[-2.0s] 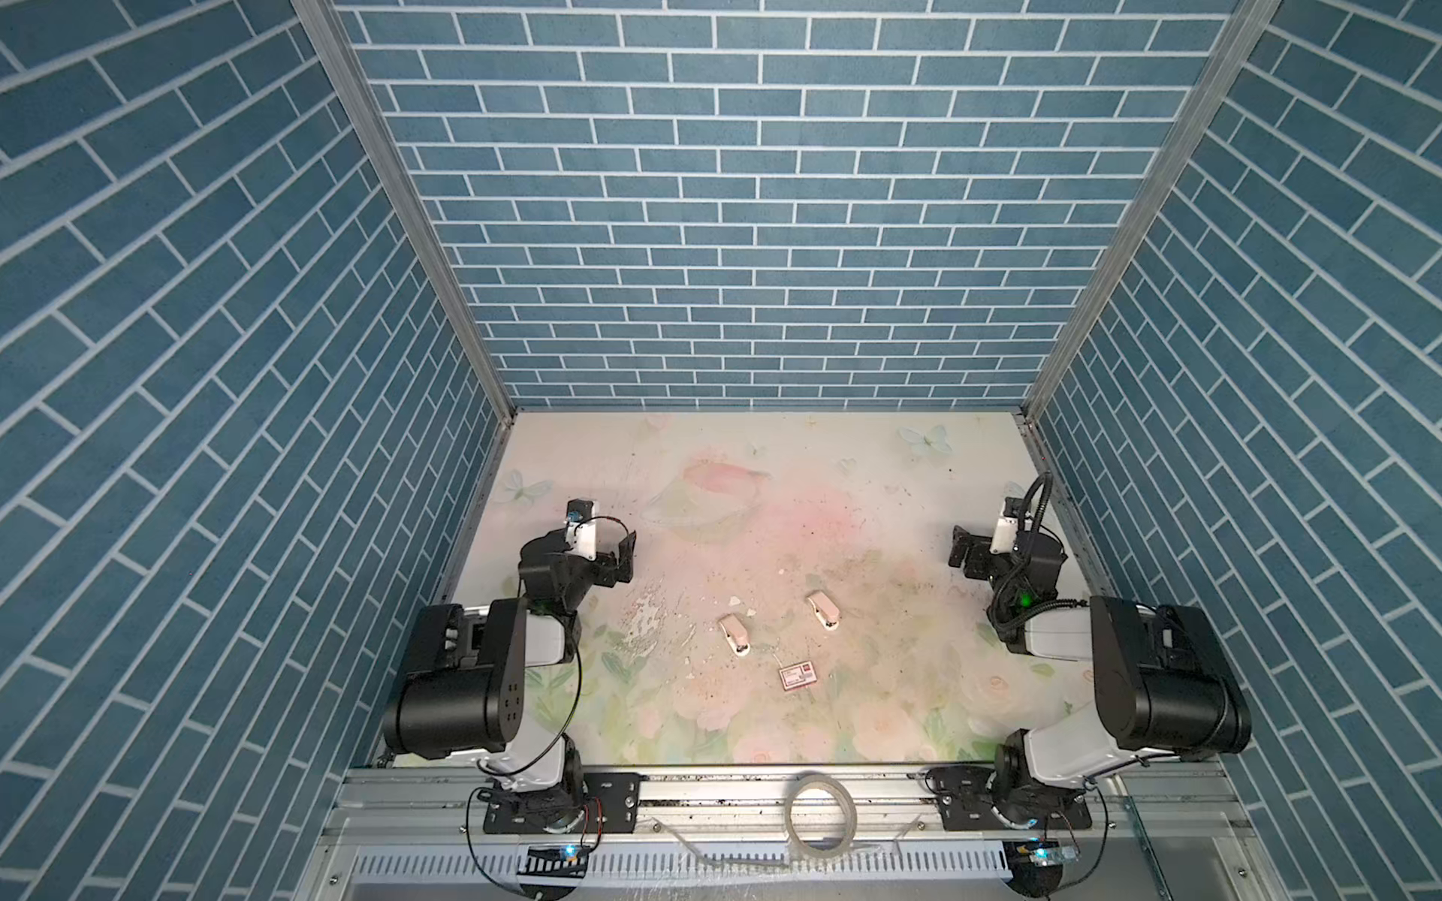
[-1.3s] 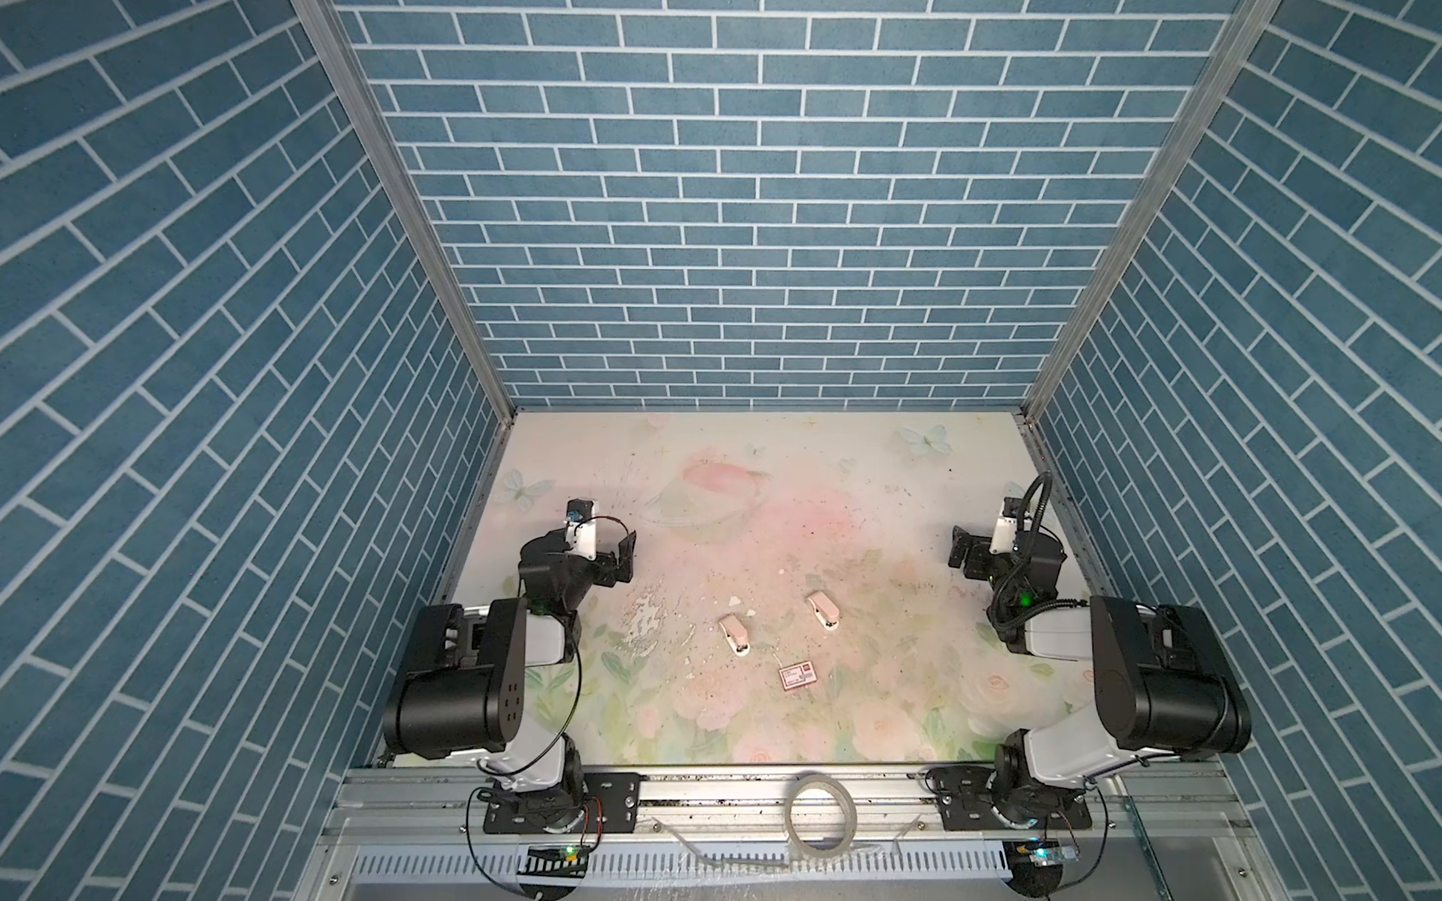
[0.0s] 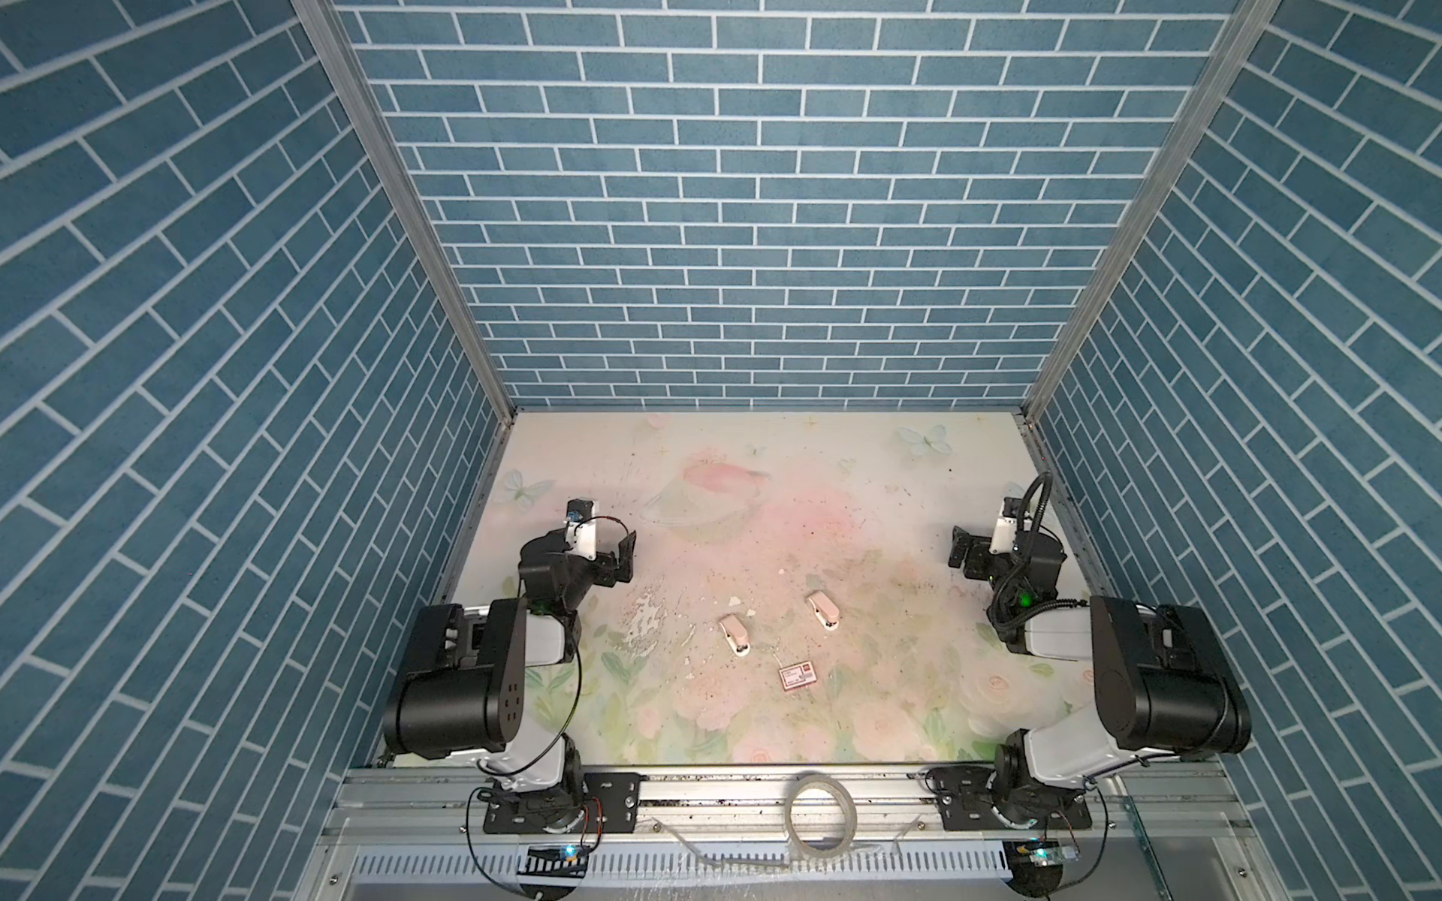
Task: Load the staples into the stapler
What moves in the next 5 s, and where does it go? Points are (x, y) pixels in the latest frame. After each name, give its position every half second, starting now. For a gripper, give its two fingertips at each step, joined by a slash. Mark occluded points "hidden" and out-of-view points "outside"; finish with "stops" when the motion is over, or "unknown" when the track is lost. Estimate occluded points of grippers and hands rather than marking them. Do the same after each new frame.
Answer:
robot's left gripper: (583, 526)/(634, 535) (584, 526)/(634, 535) (584, 522)/(635, 532) (572, 479)/(627, 489) (610, 466)/(662, 492) (692, 488)/(734, 523) (775, 556)/(805, 605) (776, 600)/(803, 650) (781, 617)/(803, 671) (790, 638)/(806, 688) (788, 650)/(801, 692)
robot's right gripper: (957, 530)/(1009, 536) (957, 530)/(1009, 536) (957, 531)/(1009, 537) (979, 503)/(1035, 515) (943, 499)/(981, 515) (914, 562)/(930, 575) (883, 599)/(894, 608) (886, 615)/(896, 624) stops

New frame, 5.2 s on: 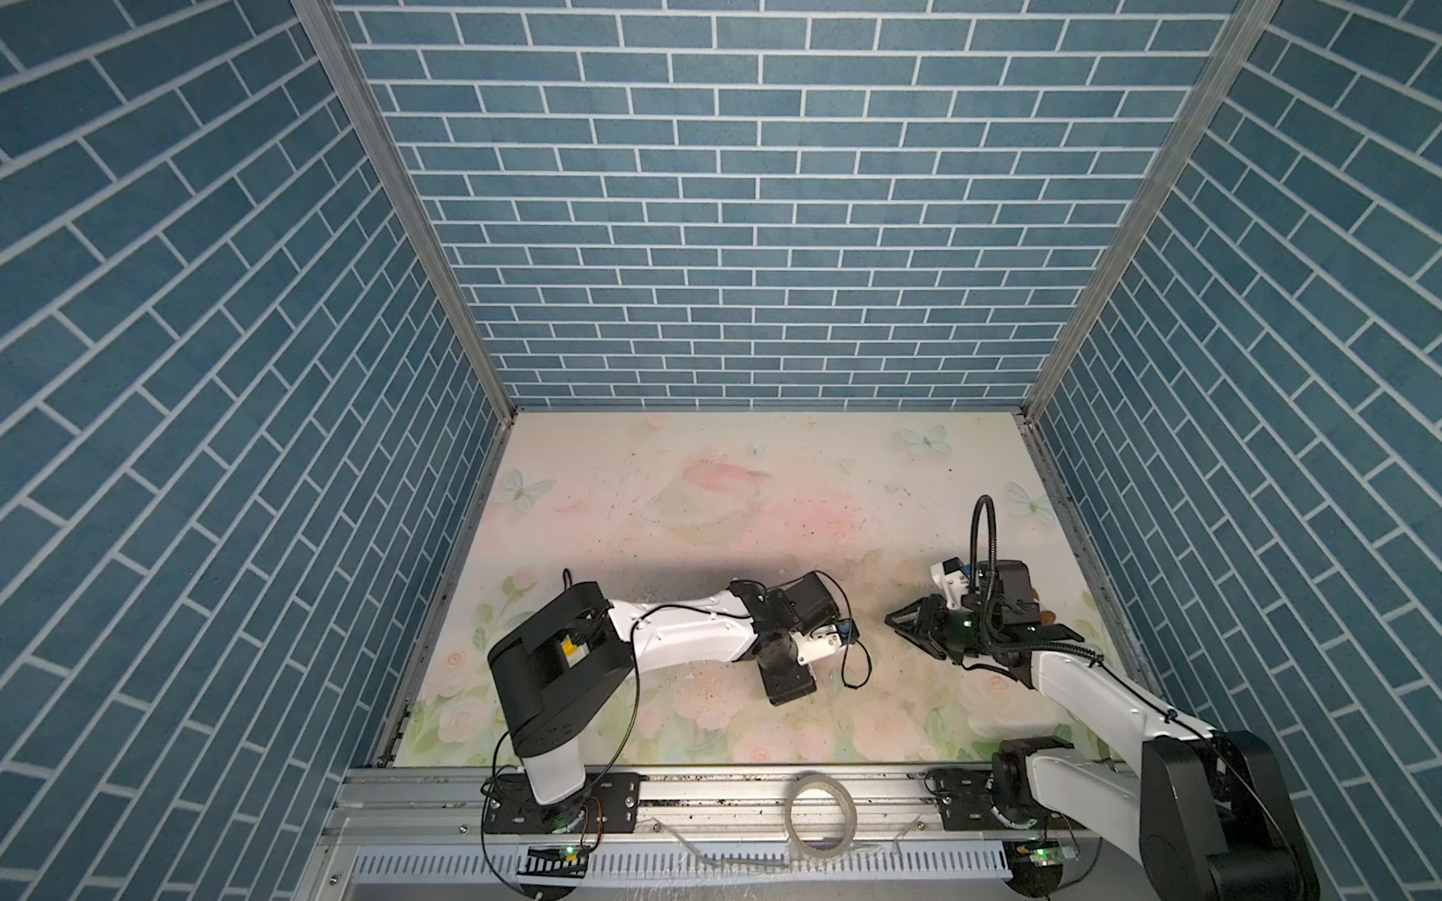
robot's right gripper: (886, 620)/(894, 628) (886, 619)/(894, 628) (887, 625)/(895, 633) (887, 633)/(896, 642) (874, 637)/(881, 646) (863, 646)/(870, 656) (851, 648)/(858, 657) (844, 647)/(851, 656) (833, 653)/(840, 661) stops

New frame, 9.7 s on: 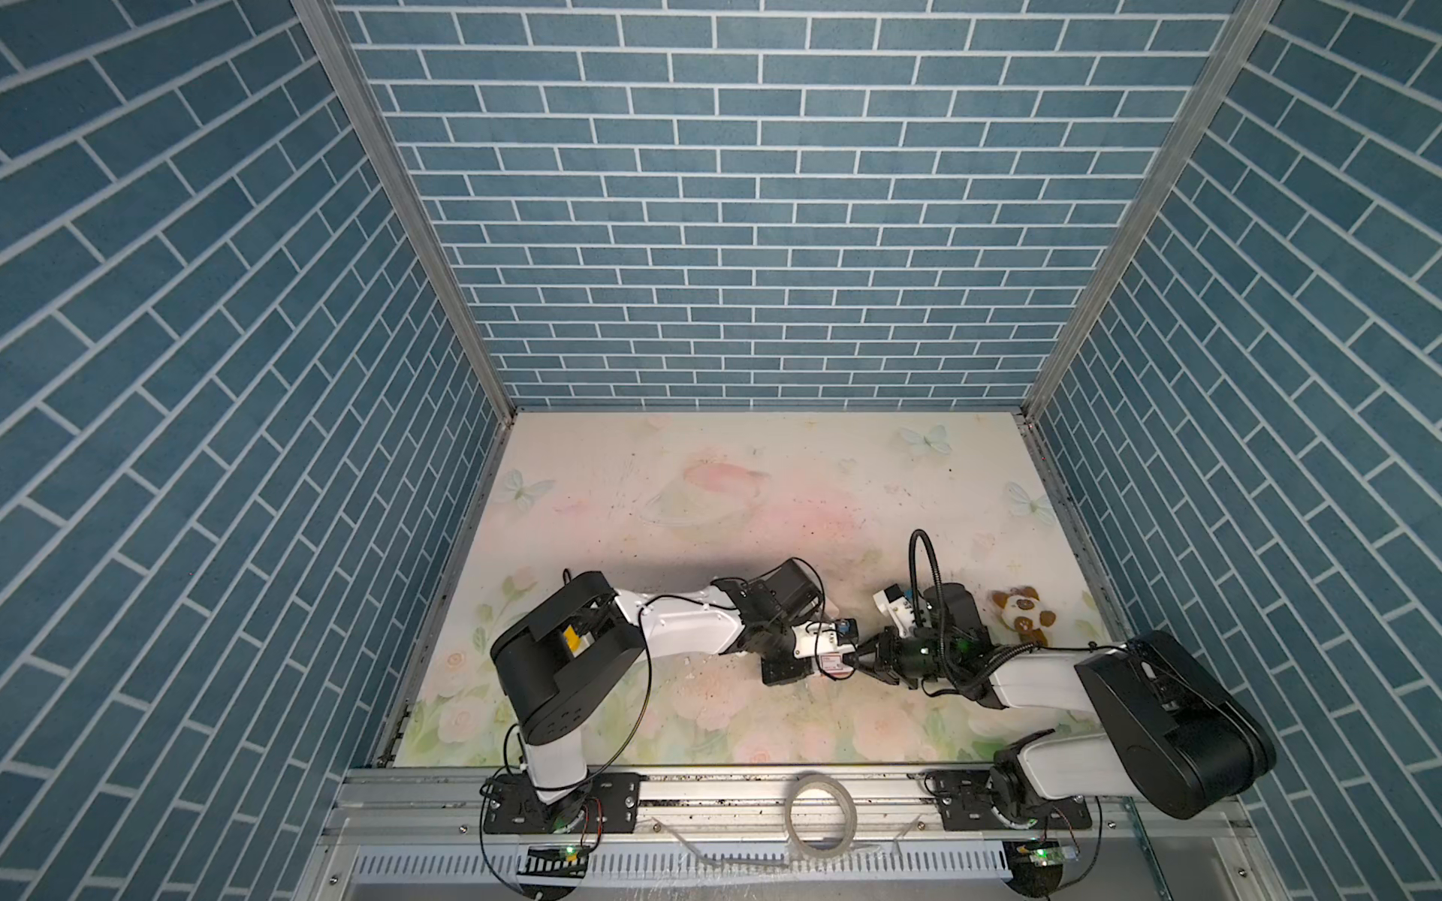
robot's right gripper: (845, 659)/(845, 659) (856, 657)/(857, 658) (873, 652)/(876, 654) (871, 654)/(878, 659) (865, 648)/(871, 652) stops

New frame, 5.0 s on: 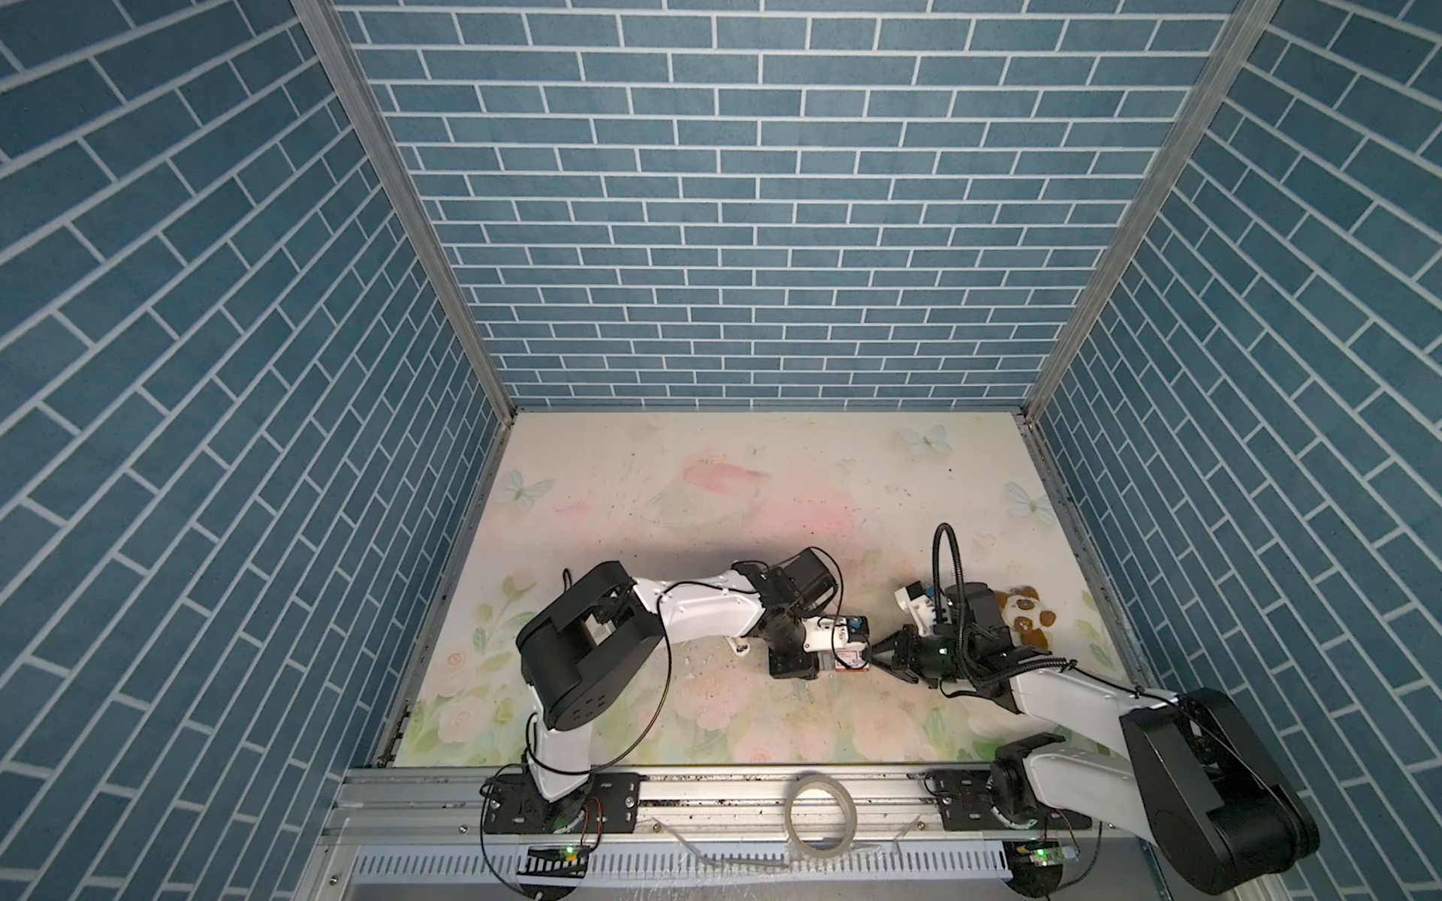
robot's left gripper: (810, 654)/(812, 678) (811, 656)/(812, 674) (810, 656)/(812, 673) (810, 656)/(811, 673) (809, 650)/(811, 677) (806, 644)/(809, 681) (808, 634)/(808, 676) (761, 595)/(755, 637) (748, 619)/(733, 655) stops
robot's right gripper: (863, 656)/(863, 656) (864, 655)/(864, 655) (869, 658)/(869, 658) (877, 658)/(878, 659) (880, 653)/(890, 658) (883, 639)/(896, 647) (888, 634)/(903, 643) (878, 600)/(889, 606) (872, 591)/(882, 597) stops

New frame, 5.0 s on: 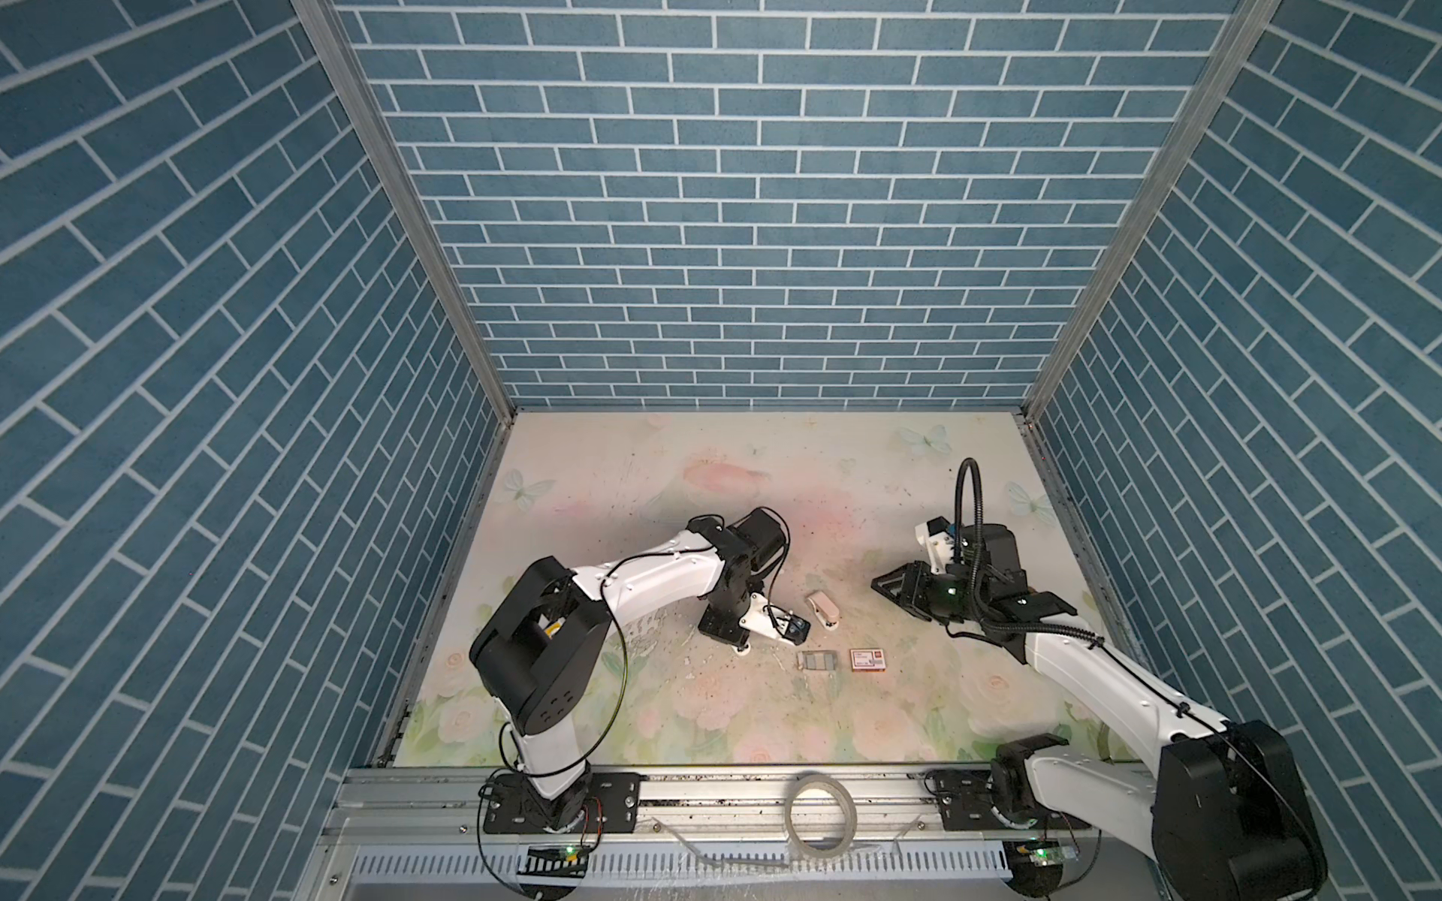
pink mini stapler: (732, 633) (732, 633) (739, 612) (748, 592) (752, 588) (756, 584) (760, 579) (765, 566) stops
robot's left gripper: (745, 623)/(736, 645) (741, 630)/(736, 642) (744, 620)/(740, 632) (752, 582)/(753, 595) (762, 569)/(765, 581) (763, 572)/(766, 584) (766, 564)/(770, 576) (779, 542)/(784, 554) stops
robot's right gripper: (873, 583)/(882, 588) (873, 583)/(880, 587) (868, 579)/(874, 583) (812, 570)/(817, 573) (784, 579)/(790, 582) (781, 575)/(786, 578) (778, 571)/(783, 574) (770, 575)/(774, 578) (764, 574)/(769, 577) (793, 580)/(802, 585) (800, 567)/(807, 568)

